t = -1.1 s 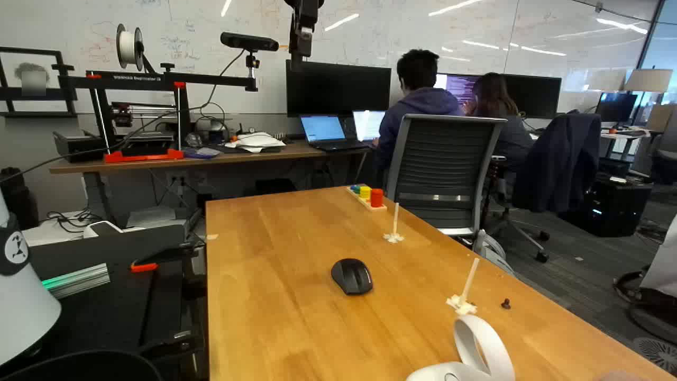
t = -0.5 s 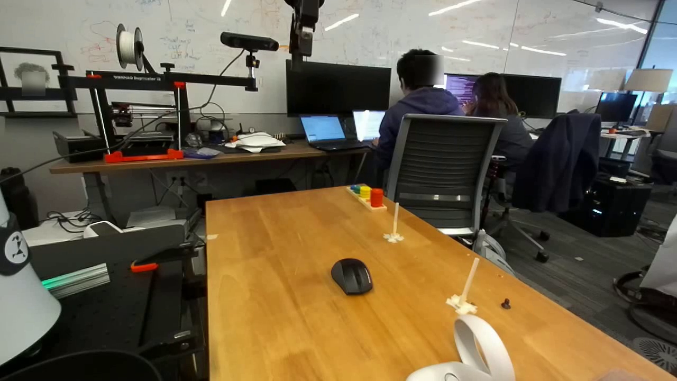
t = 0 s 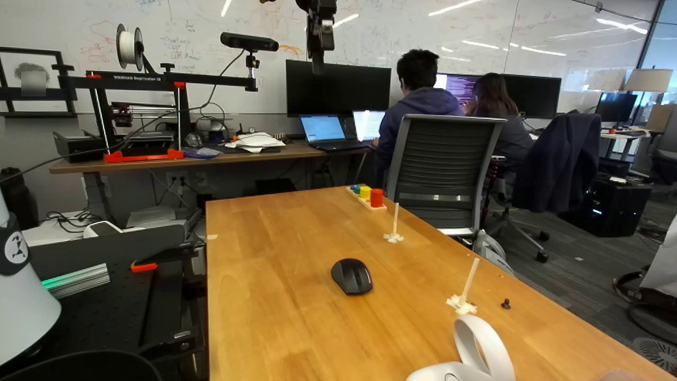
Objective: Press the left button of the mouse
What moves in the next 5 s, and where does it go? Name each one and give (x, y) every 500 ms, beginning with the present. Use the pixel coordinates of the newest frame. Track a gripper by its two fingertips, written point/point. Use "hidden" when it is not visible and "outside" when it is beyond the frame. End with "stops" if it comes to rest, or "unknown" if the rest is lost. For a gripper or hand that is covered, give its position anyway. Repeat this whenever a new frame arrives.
gripper: (330, 49)/(321, 74) (358, 72)/(353, 88) (366, 132)/(366, 133) (372, 182)/(372, 182) (373, 217)/(373, 217) (374, 235)/(374, 235) (369, 250)/(369, 250) (370, 261)/(370, 261) (364, 272)/(364, 272) (364, 272)/(364, 272) (371, 256)/(371, 256)

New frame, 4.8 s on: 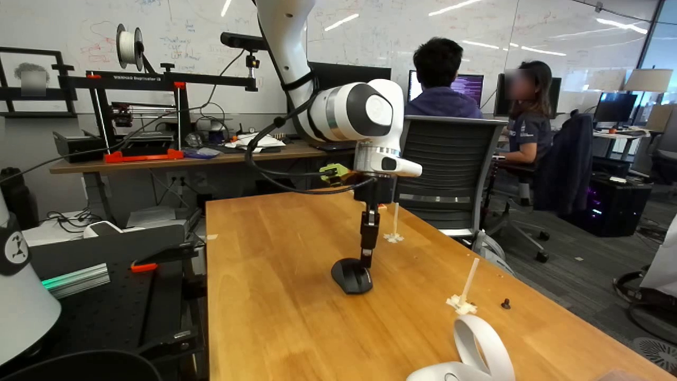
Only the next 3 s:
gripper: (366, 268)/(366, 268) (381, 228)/(381, 228) (381, 179)/(381, 179) (356, 147)/(356, 147) (361, 136)/(361, 136) (376, 115)/(370, 116) (382, 97)/(368, 100)

